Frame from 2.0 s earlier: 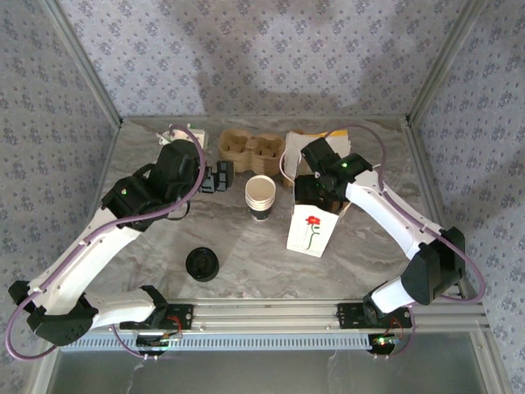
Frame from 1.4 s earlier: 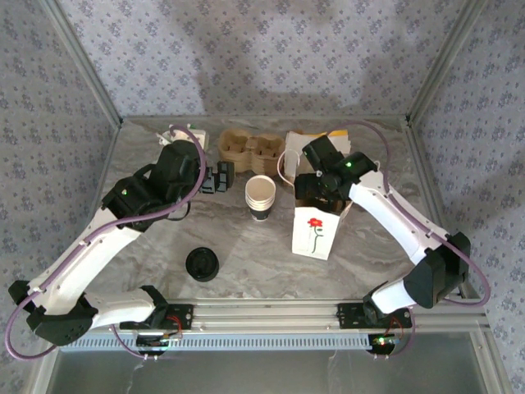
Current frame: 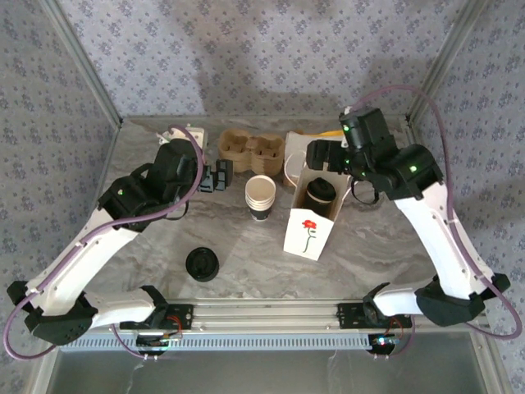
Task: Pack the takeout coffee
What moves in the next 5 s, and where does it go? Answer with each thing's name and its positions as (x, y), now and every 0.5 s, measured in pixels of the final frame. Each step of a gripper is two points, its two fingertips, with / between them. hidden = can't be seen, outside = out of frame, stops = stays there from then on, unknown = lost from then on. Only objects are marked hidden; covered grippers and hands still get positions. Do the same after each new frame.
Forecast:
robot's left gripper: (186, 159)/(223, 163) (180, 157)/(218, 161) (183, 152)/(218, 154) (184, 142)/(212, 138) (189, 129)/(207, 125) (182, 130)/(195, 127) (182, 129)/(189, 127) (185, 127)/(185, 127) (176, 114)/(179, 113) (181, 126)/(193, 124) (183, 124)/(190, 123)
robot's right gripper: (315, 153)/(349, 155) (332, 146)/(366, 146) (369, 131)/(400, 140) (384, 117)/(400, 134) (379, 115)/(393, 131) (376, 116)/(391, 131) (375, 116)/(390, 131) (375, 117)/(390, 131) (371, 120)/(387, 134) stops

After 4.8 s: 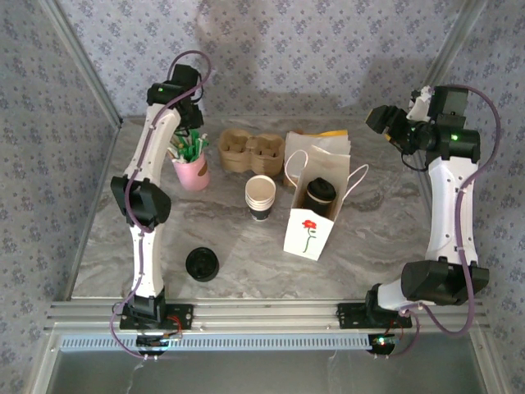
white wrapped straw: (189, 154) (189, 154) (189, 154) (187, 135) (189, 126) (206, 101) (281, 113) (306, 157) (313, 195) (318, 199) (325, 201)
robot's left gripper: (181, 126)/(190, 125) (184, 126)/(192, 125) (187, 125)/(187, 125) (180, 112)/(180, 112) (184, 105)/(184, 105) (188, 76)/(188, 76) (253, 85)/(253, 85) (289, 130)/(289, 130) (312, 172)/(312, 172) (318, 184)/(319, 185) (311, 162)/(324, 175)
robot's right gripper: (370, 120)/(386, 134) (369, 121)/(386, 134) (369, 121)/(386, 134) (368, 119)/(386, 133) (371, 115)/(389, 128) (357, 105)/(372, 112) (361, 105)/(379, 113) (386, 115)/(405, 128) (382, 124)/(401, 138) (384, 126)/(404, 140) (391, 132)/(410, 150)

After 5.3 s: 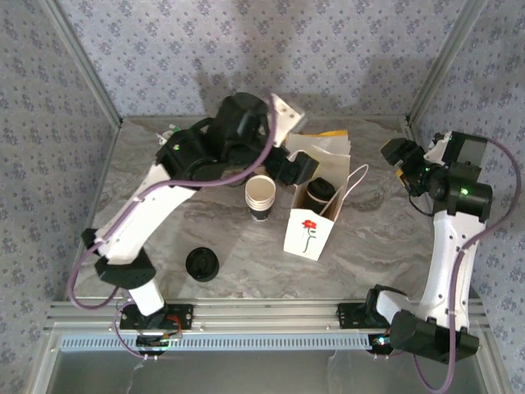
white paper napkin: (320, 150) (320, 150) (320, 150) (320, 150) (320, 150) (320, 150) (320, 150) (323, 145) (327, 139) (331, 133) (329, 112)
robot's left gripper: (285, 137)/(313, 160) (252, 132)/(283, 143) (249, 133)/(278, 140) (258, 132)/(288, 138) (260, 134)/(289, 140) (262, 133)/(291, 139) (264, 133)/(293, 139) (266, 133)/(295, 139) (268, 132)/(298, 139) (268, 130)/(298, 138) (257, 131)/(288, 140)
robot's right gripper: (385, 150)/(398, 170) (365, 140)/(380, 161) (345, 139)/(362, 153) (340, 142)/(354, 153) (337, 140)/(347, 148) (338, 141)/(347, 146) (339, 141)/(347, 145) (337, 143)/(345, 147) (339, 147)/(339, 147) (344, 118)/(345, 118) (345, 105)/(345, 105)

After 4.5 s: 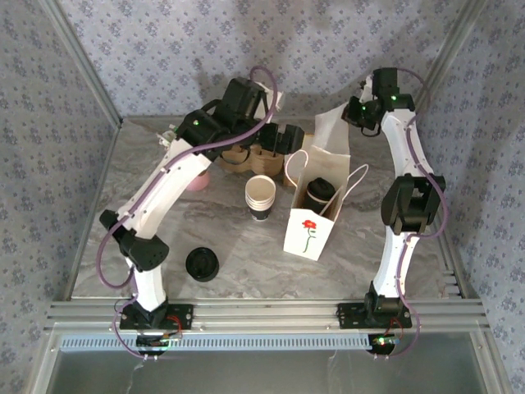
white paper napkin: (331, 133) (329, 112) (327, 91) (325, 71) (304, 92) (289, 104) (282, 108) (278, 110) (275, 112) (278, 114) (282, 116)
robot's left gripper: (267, 130)/(298, 138) (256, 131)/(288, 140) (236, 132)/(269, 141) (208, 132)/(239, 134) (218, 126)/(234, 127) (240, 129)/(244, 131) (258, 131)/(258, 137) (262, 125)/(260, 134) (268, 125)/(267, 133) stops
robot's right gripper: (344, 118)/(345, 118) (345, 104)/(345, 104) (349, 63)/(349, 64) (345, 46)/(345, 46) (323, 67)/(324, 67) (308, 71)/(308, 72) (298, 76)/(298, 76) (296, 77)/(296, 77) (291, 77)/(291, 78) (298, 80)/(298, 80) (313, 80)/(313, 80)

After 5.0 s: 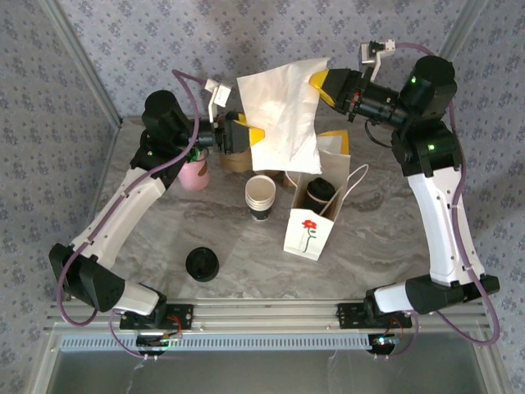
white paper napkin: (282, 116) (280, 116) (280, 118) (289, 126) (293, 130) (292, 140) (292, 148) (290, 149) (284, 130) (274, 131) (245, 133)
robot's left gripper: (265, 126)/(264, 132) (264, 126)/(264, 126) (264, 123)/(264, 123) (285, 122)/(285, 122) (292, 120)/(292, 120) (291, 129)/(291, 129) (292, 139)/(292, 139) (288, 141)/(288, 141) (281, 115)/(281, 115) (255, 110)/(255, 110) (241, 105)/(241, 105)
robot's right gripper: (313, 79)/(313, 80) (311, 82)/(311, 82) (302, 92)/(302, 93) (286, 97)/(287, 97) (280, 100)/(285, 103) (285, 92)/(296, 99) (292, 92)/(308, 101) (315, 112)/(328, 121) (321, 129)/(332, 128) (312, 129)/(318, 121) (301, 127)/(309, 114)

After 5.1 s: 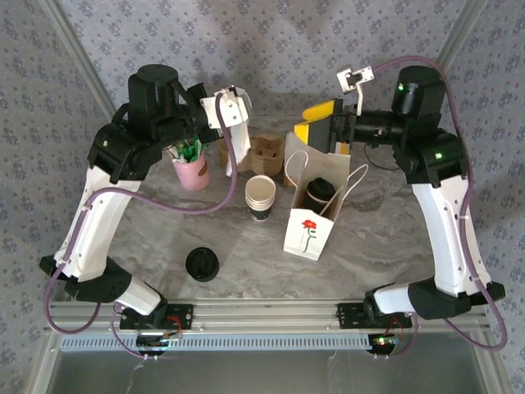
white paper napkin: (238, 133) (247, 152) (257, 171) (241, 179) (248, 186) (263, 204) (257, 209) (251, 215) (246, 217) (242, 214) (237, 212)
robot's left gripper: (237, 102)/(237, 102) (234, 109)/(234, 109) (244, 138)/(244, 138) (244, 145)/(244, 145) (242, 146)/(242, 147) (244, 176)/(244, 176) (238, 202)/(238, 202) (234, 195)/(234, 195) (232, 189)/(232, 189) (233, 185)/(233, 185) (234, 183)/(234, 183)
robot's right gripper: (296, 128)/(305, 115) (276, 150)/(287, 121) (266, 165)/(268, 131) (249, 186)/(242, 154) (262, 190)/(257, 156) (273, 181)/(270, 145) (265, 203)/(258, 169) (264, 205)/(258, 172) (247, 216)/(239, 186) (242, 208)/(235, 177) (239, 204)/(230, 177)

